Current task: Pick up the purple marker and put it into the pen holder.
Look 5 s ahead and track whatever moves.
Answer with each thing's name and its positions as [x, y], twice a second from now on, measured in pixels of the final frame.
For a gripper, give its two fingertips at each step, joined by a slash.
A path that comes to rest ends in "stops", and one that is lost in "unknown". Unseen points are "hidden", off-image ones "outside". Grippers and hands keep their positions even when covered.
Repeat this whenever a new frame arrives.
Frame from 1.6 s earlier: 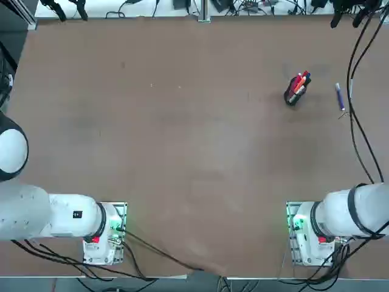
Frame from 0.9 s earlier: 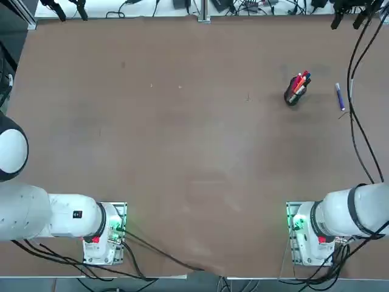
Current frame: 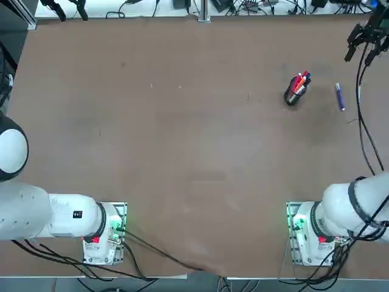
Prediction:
purple marker: [340, 97] [340, 97] [340, 97] [340, 97] [340, 97] [340, 97] [340, 97] [339, 97] [339, 97] [341, 94] [352, 70]
right gripper: [346, 60]/[367, 64] [342, 69]/[360, 72] [338, 78]/[354, 80] [335, 83]/[350, 84] [333, 86]/[347, 86] [332, 87]/[344, 87] [331, 88]/[342, 88] [333, 88]/[340, 88] [334, 88]/[339, 88] [337, 84]/[341, 85] [349, 58]/[354, 59]

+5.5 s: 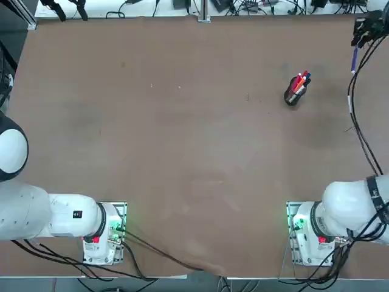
purple marker: [355, 59] [347, 54] [341, 57] [333, 63] [323, 67] [315, 70] [309, 75] [304, 82] [301, 86] stops
right gripper: [354, 46]/[359, 47] [348, 41]/[354, 42] [345, 45]/[350, 47] [337, 53]/[342, 55] [328, 58]/[332, 61] [319, 61]/[323, 64] [313, 66]/[317, 69] [308, 73]/[312, 76] [305, 77]/[309, 80] [302, 78]/[308, 82] [299, 78]/[308, 83]

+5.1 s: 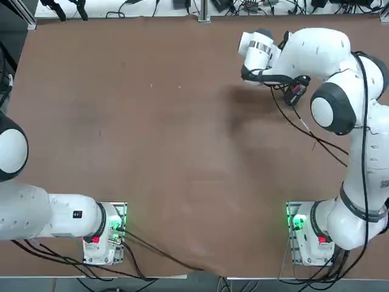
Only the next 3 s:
right gripper: [298, 78]/[308, 83] [300, 69]/[311, 74] [301, 60]/[314, 66] [304, 49]/[321, 52] [306, 38]/[327, 38] [311, 27]/[332, 26] [314, 21]/[335, 19]

